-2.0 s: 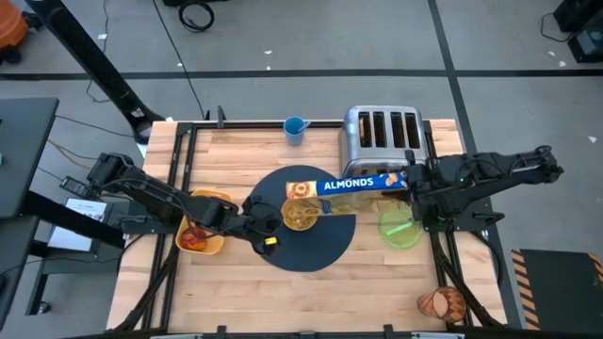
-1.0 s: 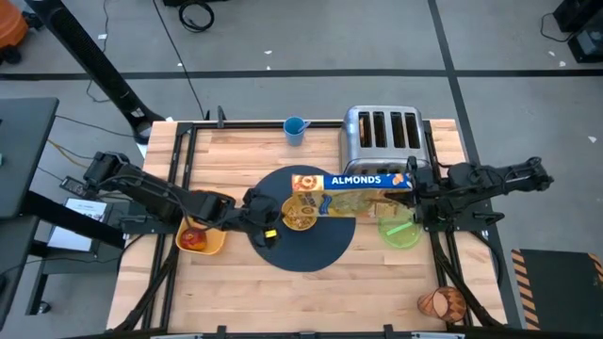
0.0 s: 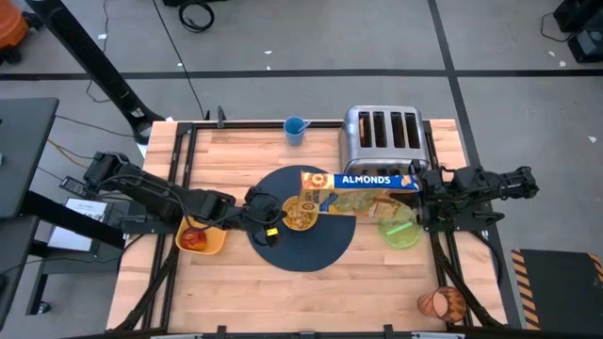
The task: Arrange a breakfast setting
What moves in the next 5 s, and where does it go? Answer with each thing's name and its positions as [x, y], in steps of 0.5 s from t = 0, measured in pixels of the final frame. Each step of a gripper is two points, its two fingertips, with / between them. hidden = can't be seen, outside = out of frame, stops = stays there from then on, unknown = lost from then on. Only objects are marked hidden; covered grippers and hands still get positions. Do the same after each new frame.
almond cereal box: [358, 194] [360, 193] [360, 192] [356, 194] [347, 195] [342, 198] [341, 197] [342, 198] [343, 200] [342, 200] [337, 198]
robot's left gripper: [286, 214]/[287, 214] [287, 210]/[287, 211] [283, 200]/[283, 200] [282, 201]/[283, 201] [273, 207]/[273, 208] stops
robot's right gripper: [388, 194]/[386, 187] [392, 192]/[391, 184] [393, 194]/[392, 187] [386, 192]/[385, 186] [377, 195]/[376, 188] [375, 196]/[374, 189] [373, 194]/[372, 187] [377, 194]/[376, 188] [377, 197]/[376, 191] [378, 195]/[377, 188] [373, 195]/[372, 189]

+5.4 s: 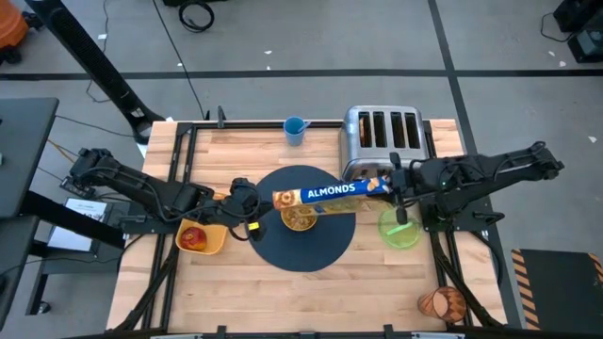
almond cereal box: [334, 196] [334, 197] [343, 199] [342, 197] [342, 197] [342, 196] [347, 194] [355, 192] [363, 189] [379, 172] [408, 145]
robot's left gripper: [274, 205]/[274, 206] [274, 206]/[274, 206] [275, 206]/[275, 206] [275, 205]/[275, 205] [275, 205]/[275, 205] [275, 205]/[275, 205] [274, 205]/[274, 205] [278, 200]/[278, 200] [281, 186]/[281, 186] [277, 183]/[277, 184] [275, 178]/[275, 180]
robot's right gripper: [365, 195]/[364, 189] [368, 196]/[367, 189] [376, 196]/[375, 189] [376, 193]/[375, 187] [376, 194]/[375, 188] [377, 195]/[376, 189] [383, 189]/[382, 183] [389, 190]/[388, 184] [395, 188]/[394, 182] [416, 179]/[414, 173] [453, 156]/[449, 150]

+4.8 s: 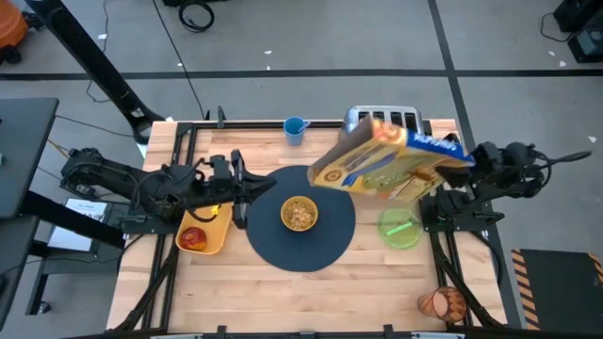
almond cereal box: [388, 162] [438, 121] [377, 158] [362, 161] [348, 164] [337, 166] [333, 166] [332, 164] [327, 164] [320, 165] [313, 161]
robot's left gripper: [276, 181]/[276, 181] [272, 168]/[273, 178] [277, 182]/[278, 203] [270, 188]/[274, 207] [269, 192]/[272, 209] [258, 185]/[261, 200] [261, 186]/[263, 200] [256, 186]/[258, 201] [270, 190]/[270, 201] [271, 196]/[271, 197] [265, 192]/[265, 193]
robot's right gripper: [434, 167]/[431, 161] [475, 144]/[470, 138] [423, 164]/[418, 159] [398, 166]/[394, 163] [387, 167]/[383, 165] [388, 163]/[383, 161] [376, 163]/[372, 160] [378, 159]/[373, 157] [372, 158]/[367, 157] [361, 159]/[358, 158] [362, 161]/[355, 157]

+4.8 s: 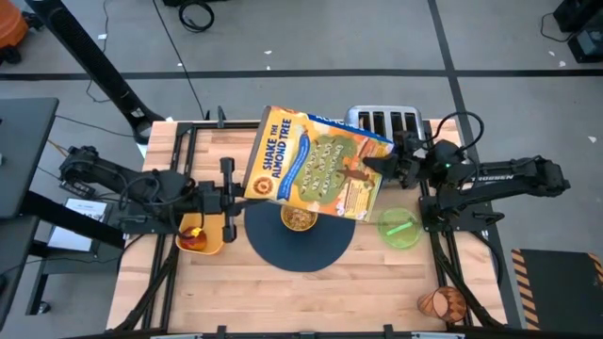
almond cereal box: [318, 164] [307, 156] [286, 143] [259, 132] [223, 126] [201, 127] stops
robot's left gripper: [268, 194]/[268, 195] [259, 189]/[259, 189] [242, 180]/[242, 180] [226, 167]/[226, 167] [205, 148]/[205, 148] [201, 148]/[201, 148] [211, 138]/[211, 139] [209, 133]/[209, 133] [210, 137]/[211, 137] [208, 135]/[213, 138] [207, 125]/[214, 130]
robot's right gripper: [361, 160]/[356, 158] [365, 163]/[356, 157] [365, 156]/[358, 149] [361, 155]/[356, 150] [361, 149]/[357, 145] [362, 144]/[359, 140] [362, 146]/[359, 142] [361, 149]/[358, 144] [361, 149]/[358, 144] [359, 153]/[356, 148] [359, 154]/[356, 149]

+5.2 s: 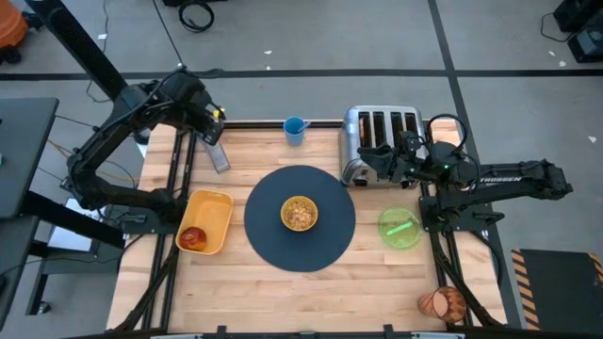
robot's left gripper: [208, 123]/[215, 128] [207, 112]/[214, 117] [226, 127]/[232, 133] [235, 146]/[239, 154] [233, 147]/[238, 154] [230, 145]/[235, 154] [223, 142]/[228, 151] [222, 131]/[227, 139] [220, 125]/[226, 133] stops
robot's right gripper: [359, 155]/[356, 149] [359, 158]/[355, 151] [358, 159]/[356, 150] [355, 177]/[354, 164] [324, 194]/[328, 179] [284, 177]/[294, 165] [273, 157]/[286, 147] [295, 130]/[309, 130] [299, 115]/[313, 116] [299, 116]/[313, 117] [299, 123]/[312, 124]

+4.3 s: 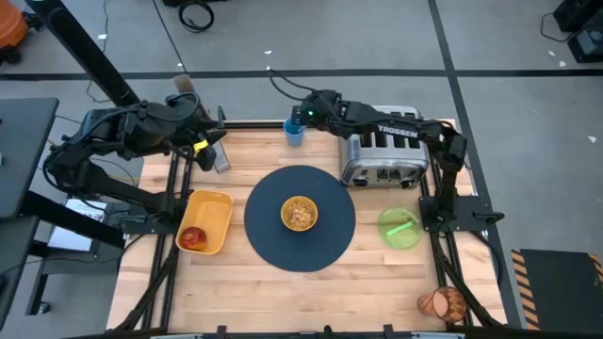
robot's right gripper: [303, 113]/[317, 115] [299, 123]/[312, 123] [299, 123]/[311, 126] [299, 123]/[307, 125] [300, 123]/[306, 124] [301, 122]/[303, 123] [300, 122]/[303, 122] [301, 124]/[303, 124] stops

